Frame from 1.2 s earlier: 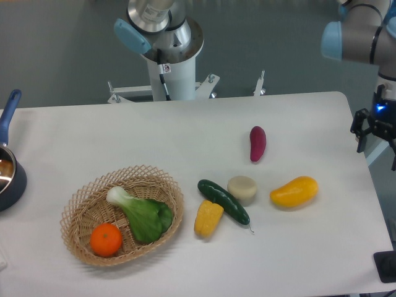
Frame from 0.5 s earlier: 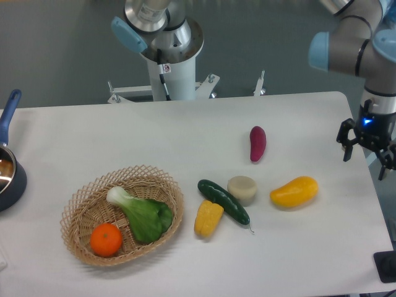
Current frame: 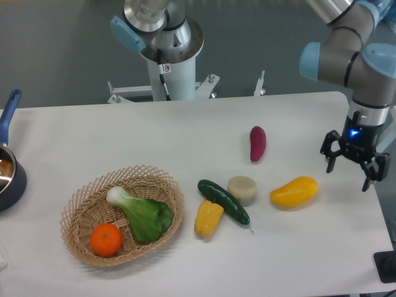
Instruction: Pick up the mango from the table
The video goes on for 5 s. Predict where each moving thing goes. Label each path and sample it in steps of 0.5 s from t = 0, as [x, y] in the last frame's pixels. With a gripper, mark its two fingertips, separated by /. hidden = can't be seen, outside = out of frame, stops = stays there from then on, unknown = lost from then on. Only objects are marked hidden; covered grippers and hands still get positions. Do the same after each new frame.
gripper: [363, 189]/[329, 173] [344, 199]/[312, 181] [323, 202]/[293, 183] [312, 202]/[288, 179] [304, 203]/[282, 179] [298, 205]/[277, 181] [299, 204]/[278, 180] [301, 202]/[281, 178] [298, 199]/[284, 183] [300, 195]/[291, 186] [297, 199]/[284, 192]

